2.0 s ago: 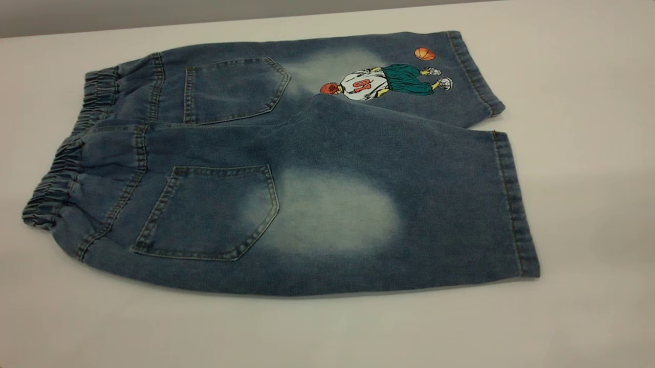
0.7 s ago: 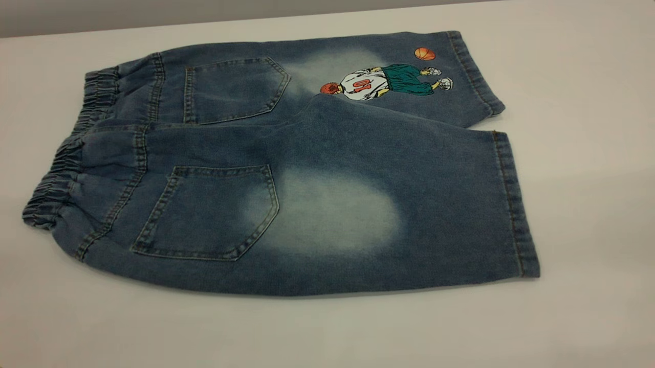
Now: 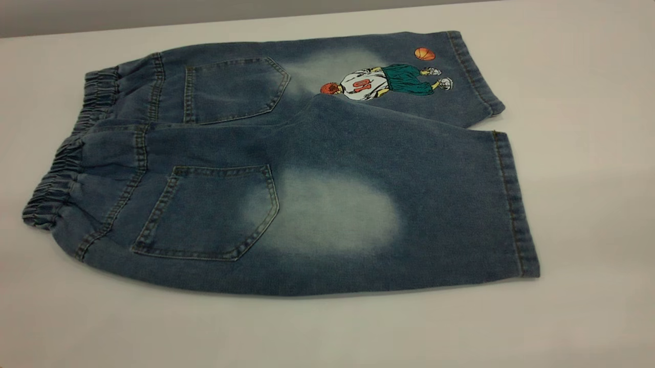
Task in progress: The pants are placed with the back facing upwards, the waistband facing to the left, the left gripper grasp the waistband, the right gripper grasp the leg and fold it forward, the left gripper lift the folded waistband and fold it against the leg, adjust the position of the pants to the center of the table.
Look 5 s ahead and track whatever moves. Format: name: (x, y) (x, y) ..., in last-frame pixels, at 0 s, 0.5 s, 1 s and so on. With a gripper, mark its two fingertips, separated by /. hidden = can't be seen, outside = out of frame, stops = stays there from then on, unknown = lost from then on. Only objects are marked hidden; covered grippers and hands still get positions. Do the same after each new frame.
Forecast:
robot's right gripper: outside outside outside (521, 87)/(548, 119) (496, 196)/(522, 231) (494, 273)/(521, 301) (480, 277)/(507, 305) (487, 273)/(516, 296) (477, 232)/(504, 252) (489, 154)/(503, 187) (494, 187)/(511, 218)

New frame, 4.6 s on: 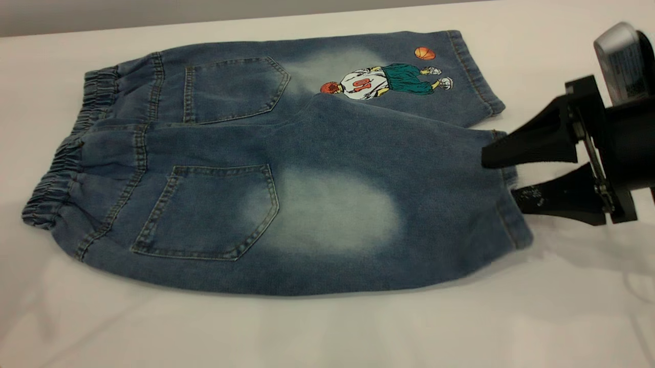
robot's right gripper: (490, 162)/(506, 194) (497, 201)/(515, 232) (511, 226)/(535, 254) (509, 230)/(532, 258) (501, 243)/(520, 264) (523, 263)/(524, 263) (520, 241)/(534, 251) (517, 258)/(546, 280) (498, 273)/(524, 300) (489, 228)/(513, 256) (469, 181)/(481, 214)

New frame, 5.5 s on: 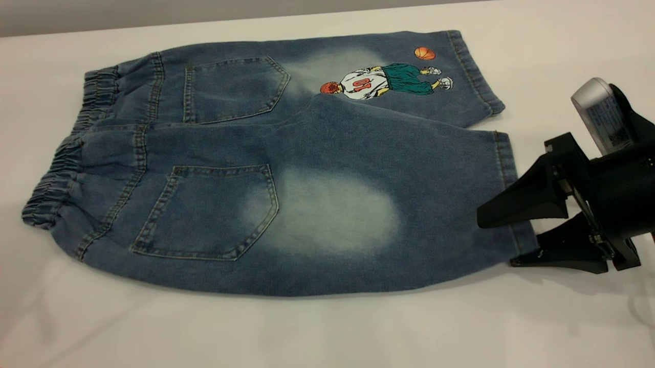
robot's right gripper: (486, 223)/(506, 250) (492, 232)/(500, 243) (501, 221)/(506, 227) (502, 210)/(503, 210) (500, 253)/(527, 268) (486, 279)/(517, 302) (481, 247)/(509, 265) (461, 206)/(483, 231) (471, 223)/(495, 244) (454, 198)/(473, 225) (467, 218)/(490, 240)

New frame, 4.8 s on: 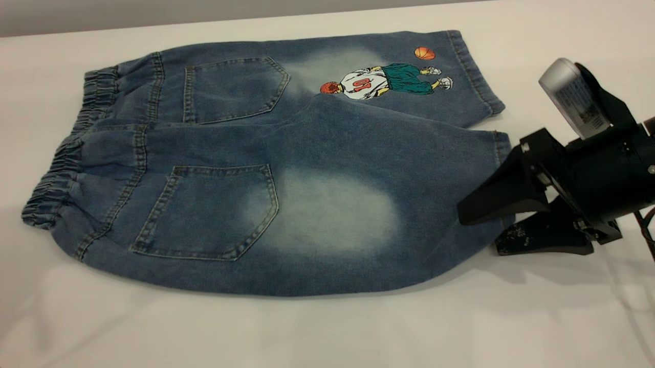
blue denim pants: (283, 165) (283, 164) (280, 164) (280, 163) (279, 163) (279, 163) (279, 163) (280, 162) (280, 160) (268, 154) (258, 133)
robot's left gripper: outside outside outside outside outside outside/(19, 193) outside/(40, 187) (24, 209)/(63, 204) (36, 206)/(59, 202) (27, 201)/(34, 200) outside/(5, 130)
robot's right gripper: (467, 219)/(491, 241) (479, 231)/(494, 242) (487, 222)/(487, 223) (488, 211)/(489, 212) (488, 213)/(488, 213) (487, 213)/(488, 213) (487, 214)/(488, 214) (487, 214)/(488, 214) (487, 214)/(487, 214) (480, 199)/(480, 200) (483, 116)/(483, 116)

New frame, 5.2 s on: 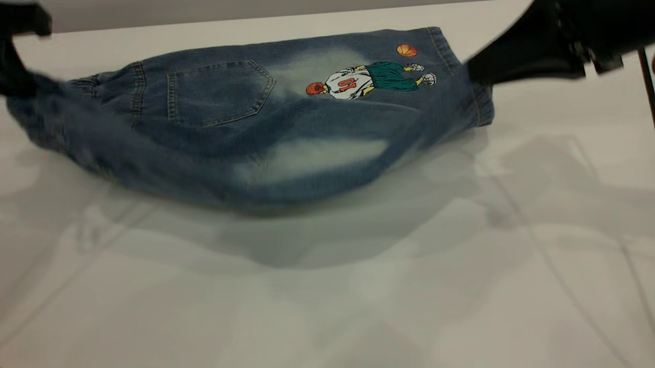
blue denim pants: (256, 119) (265, 96) (274, 74) (277, 78) (278, 85) (278, 85) (279, 85) (281, 84) (282, 84) (283, 84) (284, 76)
robot's left gripper: (23, 88)/(31, 86) (53, 58)/(60, 57) (87, 30)/(93, 29) (111, 38)/(116, 37) (112, 47)/(119, 47) outside (44, 36)/(84, 32) (52, 81)/(87, 71) (104, 90)/(131, 76) (119, 80)/(135, 69) (133, 55)/(137, 51)
robot's right gripper: (477, 73)/(477, 74) (468, 32)/(468, 32) outside (458, 34)/(459, 34) (448, 30)/(454, 34) outside/(456, 7) outside/(429, 11) outside/(428, 11) (400, 9)/(427, 18) (375, 25)/(405, 23) (387, 87)/(412, 78)

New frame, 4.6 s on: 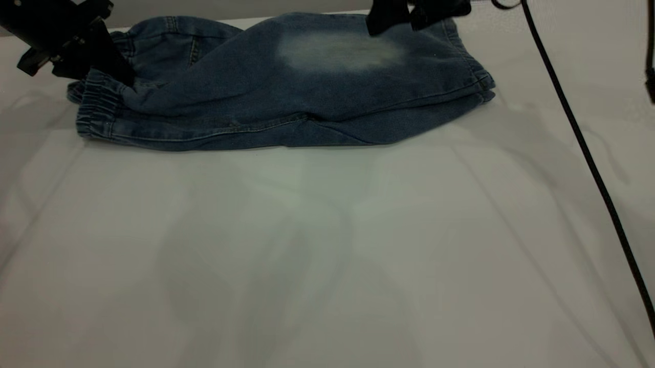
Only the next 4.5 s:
blue denim pants: (283, 84) (285, 72) (285, 71) (303, 76) (330, 78) (346, 78) (363, 80) (385, 86) (401, 91) (416, 97)
robot's left gripper: (125, 74)/(135, 68) (132, 38)/(136, 34) outside outside outside outside outside outside (470, 3)/(476, 3) (493, 15)/(513, 17)
robot's right gripper: (378, 33)/(407, 29) (391, 99)/(415, 89) (365, 137)/(387, 122) (369, 59)/(393, 44) (399, 108)/(422, 91) (396, 112)/(420, 96) (466, 30)/(493, 12) outside outside outside

